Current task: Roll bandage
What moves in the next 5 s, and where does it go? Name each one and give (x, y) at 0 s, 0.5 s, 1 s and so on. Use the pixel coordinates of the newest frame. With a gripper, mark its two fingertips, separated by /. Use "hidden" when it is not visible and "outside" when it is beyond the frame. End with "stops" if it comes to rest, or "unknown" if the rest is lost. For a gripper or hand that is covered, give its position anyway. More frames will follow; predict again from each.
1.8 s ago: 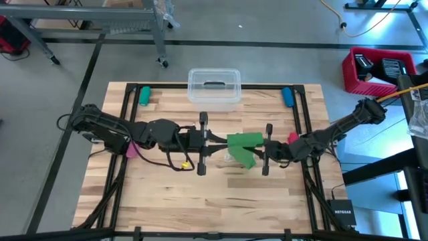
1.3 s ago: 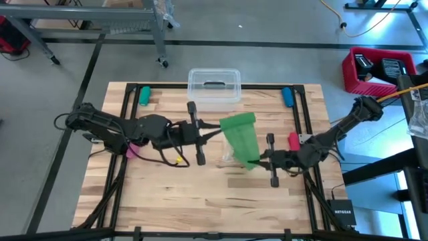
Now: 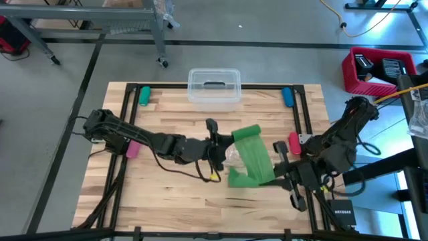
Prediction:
green bandage: (251, 157) (250, 155) (248, 154) (246, 156) (243, 167) (243, 165) (243, 172) stops
robot's left gripper: (236, 136)/(236, 136) (239, 163)/(239, 163) (238, 176)/(237, 177) (237, 183)/(237, 184) (237, 181)/(237, 182) (238, 175)/(238, 176) stops
robot's right gripper: (261, 187)/(261, 187) (265, 145)/(265, 145) (253, 107)/(253, 107) (241, 119)/(242, 115) (240, 144)/(242, 134) (253, 143)/(254, 132) (270, 159)/(270, 147) (267, 186)/(266, 174) (259, 186)/(259, 175) (252, 188)/(253, 177) (248, 190)/(248, 179)

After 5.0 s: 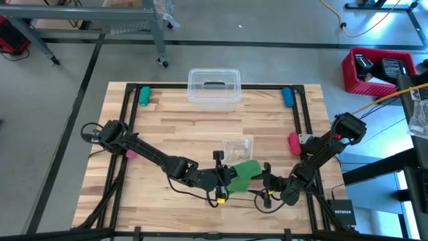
green bandage: (244, 175) (246, 179) (248, 170) (251, 153) (257, 139) (258, 135) (254, 143) (247, 155) (234, 178) (231, 185) (232, 171)
robot's left gripper: (239, 172)/(239, 172) (238, 172)/(238, 173) (236, 174)/(236, 175) (232, 196)/(232, 196) (228, 211)/(228, 211) (228, 211)/(228, 212) (235, 201)/(235, 202) (234, 203)/(234, 204) (232, 215)/(232, 216) (232, 215)/(232, 215) (230, 173)/(230, 174)
robot's right gripper: (248, 190)/(248, 179) (250, 199)/(250, 198) (263, 176)/(263, 176) (267, 101)/(267, 101) (273, 65)/(273, 64) (283, 47)/(283, 46) (262, 87)/(263, 85) (264, 107)/(269, 95) (258, 106)/(263, 95) (271, 126)/(273, 114) (269, 134)/(269, 120)

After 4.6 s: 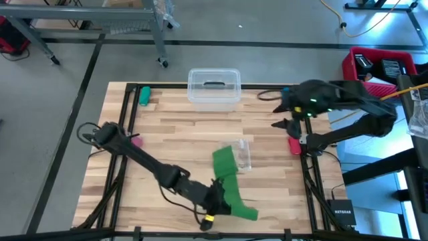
green bandage: (231, 185) (232, 167) (233, 152) (234, 149) (234, 152) (230, 150) (228, 136) (228, 137) (227, 141) stops
robot's left gripper: (233, 211)/(233, 211) (228, 167)/(228, 168) (228, 149)/(228, 150) (229, 146)/(229, 146) (216, 169)/(216, 170) (216, 165)/(216, 166) (222, 132)/(222, 133) (220, 137)/(220, 138) (220, 144)/(220, 145) stops
robot's right gripper: (272, 126)/(273, 113) (265, 137)/(264, 123) (251, 158)/(246, 143) (242, 147)/(242, 144) (249, 123)/(249, 123) (238, 126)/(238, 126) (240, 137)/(240, 130) (260, 140)/(259, 125) (247, 147)/(246, 133) (244, 155)/(241, 141) (232, 156)/(231, 142)

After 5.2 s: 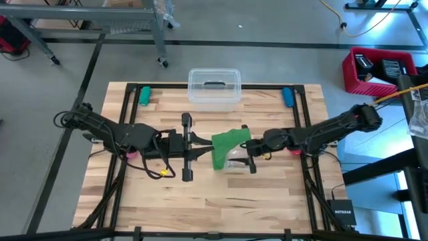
green bandage: (227, 143) (224, 142) (228, 143) (241, 151) (254, 170) (258, 173) (248, 156) (241, 153) (238, 158) (236, 163) (235, 169)
clear plastic bag: (239, 155) (239, 155) (239, 155) hidden (245, 165) (244, 163) stops
robot's left gripper: (219, 146)/(219, 146) (212, 141)/(212, 142) (205, 125)/(206, 126) (220, 123)/(220, 124) (230, 139)/(231, 140) (233, 159)/(233, 160) (234, 181)/(234, 182) (231, 200)/(231, 200) (230, 203)/(230, 203) (231, 203)/(231, 203) (233, 207)/(233, 208)
robot's right gripper: (228, 159)/(226, 146) (227, 155)/(227, 154) (240, 176)/(240, 176) (255, 194)/(255, 194) (270, 209)/(270, 209) (275, 182)/(275, 182) (257, 126)/(257, 126) (240, 103)/(240, 102) (230, 116)/(231, 114) (229, 133)/(232, 122) (233, 142)/(236, 131)

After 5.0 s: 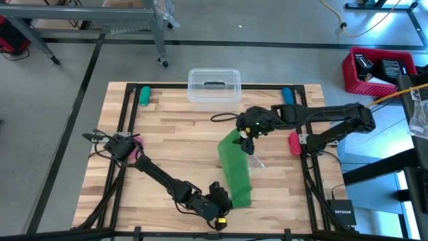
green bandage: (235, 169) (236, 191) (237, 213) (237, 198) (239, 195) (239, 194) (242, 194) (246, 194) (246, 195) (246, 195) (244, 199)
robot's left gripper: (233, 207)/(233, 208) (234, 211)/(234, 212) (232, 222)/(232, 223) (241, 188)/(241, 189) (244, 185)/(244, 186) (242, 190)/(242, 191) (238, 204)/(238, 205) (227, 231)/(227, 232) (226, 230)/(226, 231) (234, 214)/(234, 215) (234, 214)/(234, 214)
robot's right gripper: (233, 142)/(236, 131) (234, 135)/(237, 124) (268, 165)/(266, 151) (273, 186)/(270, 171) (270, 190)/(270, 175) (249, 191)/(249, 177) (250, 169)/(250, 169) (258, 152)/(258, 151) (260, 148)/(260, 147) (255, 164)/(255, 161) (257, 176)/(257, 163)

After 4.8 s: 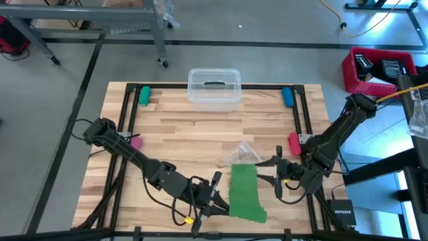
green bandage: (245, 195) (243, 201) (247, 196) (249, 191) (248, 187) (248, 183) (248, 181) (248, 180) (248, 179) (241, 192) (244, 182)
robot's left gripper: (234, 214)/(234, 214) (235, 212)/(235, 213) (241, 196)/(241, 196) (241, 195)/(241, 196) (242, 192)/(242, 192) (240, 182)/(240, 183) (241, 180)/(241, 181) (240, 181)/(240, 182) (237, 180)/(237, 181) (221, 209)/(220, 210) (234, 159)/(234, 159)
robot's right gripper: (255, 174)/(255, 165) (265, 186)/(261, 171) (261, 189)/(259, 176) (263, 185)/(263, 173) (261, 186)/(262, 174) (258, 189)/(257, 176) (249, 190)/(249, 177) (243, 190)/(242, 178) (249, 180)/(249, 179) (252, 170)/(252, 170) (255, 195)/(255, 195)

